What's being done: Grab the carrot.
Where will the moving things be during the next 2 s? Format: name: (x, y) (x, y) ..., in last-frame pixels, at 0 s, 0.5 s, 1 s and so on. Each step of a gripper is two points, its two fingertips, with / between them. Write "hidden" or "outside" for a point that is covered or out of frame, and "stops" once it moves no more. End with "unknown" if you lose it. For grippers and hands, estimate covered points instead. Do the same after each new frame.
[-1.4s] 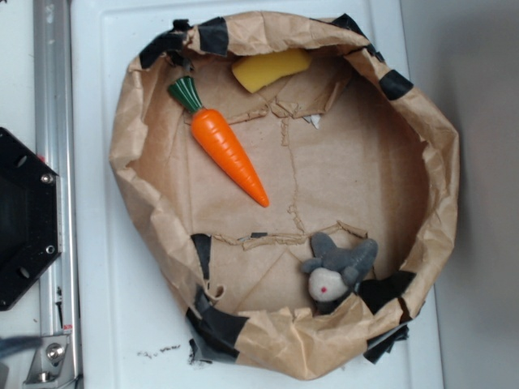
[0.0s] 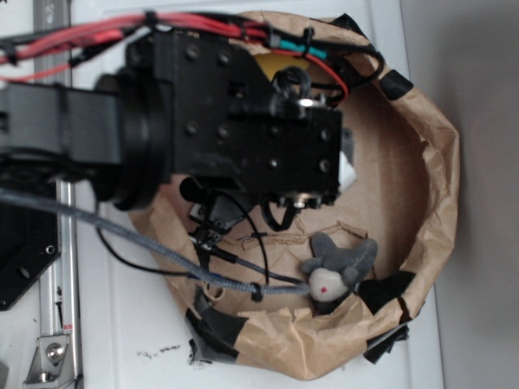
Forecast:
orange toy carrot: hidden hidden (220, 143) (221, 146) (251, 148)
robot's right gripper: (263, 145)/(225, 213) (254, 145)/(216, 208) (255, 142)/(218, 201) (248, 154)/(223, 195) (282, 174)/(254, 226)

